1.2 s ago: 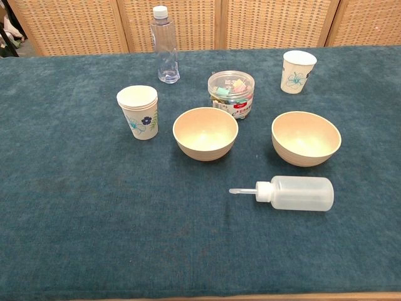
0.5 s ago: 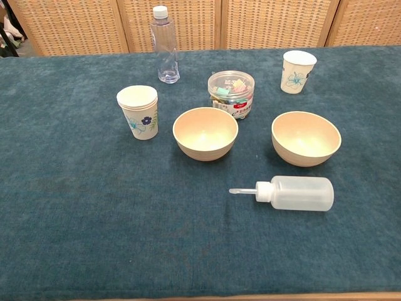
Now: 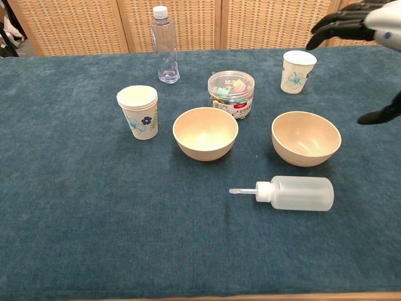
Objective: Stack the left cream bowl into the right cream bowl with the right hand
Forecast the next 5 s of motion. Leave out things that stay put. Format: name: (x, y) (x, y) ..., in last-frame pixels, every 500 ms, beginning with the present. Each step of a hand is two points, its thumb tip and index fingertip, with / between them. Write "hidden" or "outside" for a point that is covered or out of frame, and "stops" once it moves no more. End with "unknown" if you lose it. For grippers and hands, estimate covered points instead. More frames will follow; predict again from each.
cream bowl: (206, 134) (206, 134) (206, 134) (204, 132) (197, 131) (233, 110) (280, 90) (315, 110) (313, 123) (310, 132) (309, 135)
right robot hand: (359, 121)/(308, 48) (253, 146)/(215, 96) (221, 162)/(195, 129) (218, 157)/(206, 139) (218, 147)/(212, 138) (260, 127)/(255, 118) (309, 109)/(304, 100) (342, 130)/(338, 122) (341, 140)/(336, 132) (338, 149)/(321, 135) (346, 158)/(312, 131)

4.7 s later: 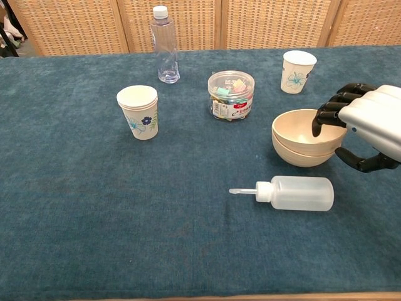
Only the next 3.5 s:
right robot hand: (337, 151)/(315, 135) (351, 162)/(311, 130) (364, 171)/(312, 129) (372, 172)/(321, 132) (368, 175)/(318, 135) (366, 177)/(317, 136) (365, 173)/(319, 134) (366, 153)/(318, 109)

